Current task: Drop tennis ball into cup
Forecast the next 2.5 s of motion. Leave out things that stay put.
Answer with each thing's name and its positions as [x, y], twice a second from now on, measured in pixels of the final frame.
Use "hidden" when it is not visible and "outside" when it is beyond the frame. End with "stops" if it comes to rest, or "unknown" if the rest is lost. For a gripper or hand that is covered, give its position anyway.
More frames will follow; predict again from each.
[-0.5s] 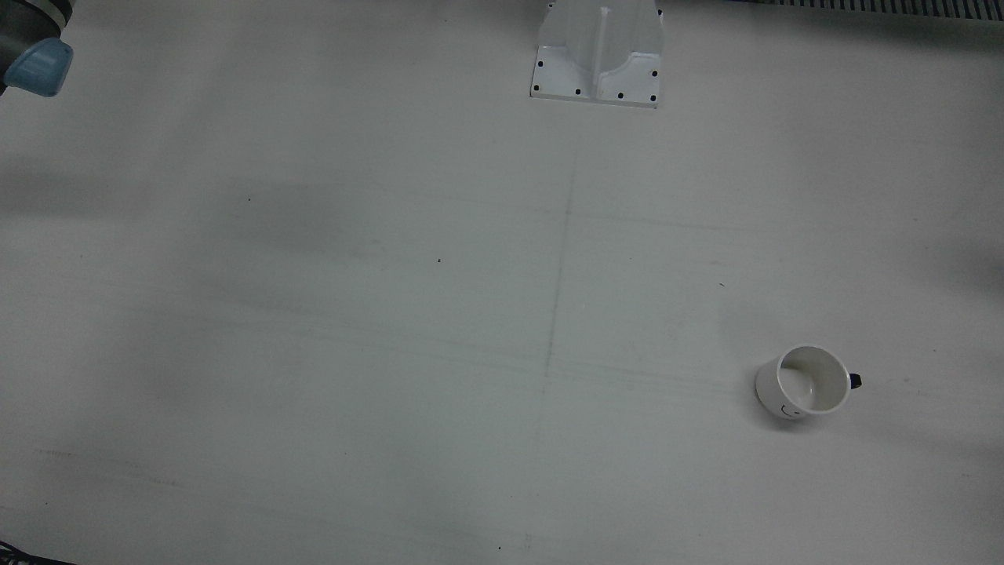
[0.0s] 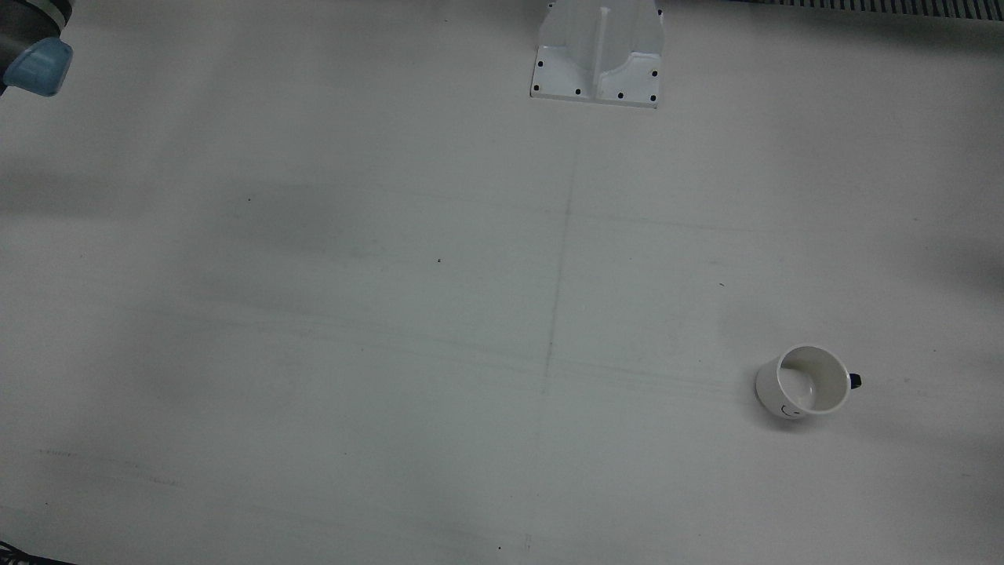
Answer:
yellow-green tennis ball: hidden hidden hidden hidden [842, 353] [815, 382]

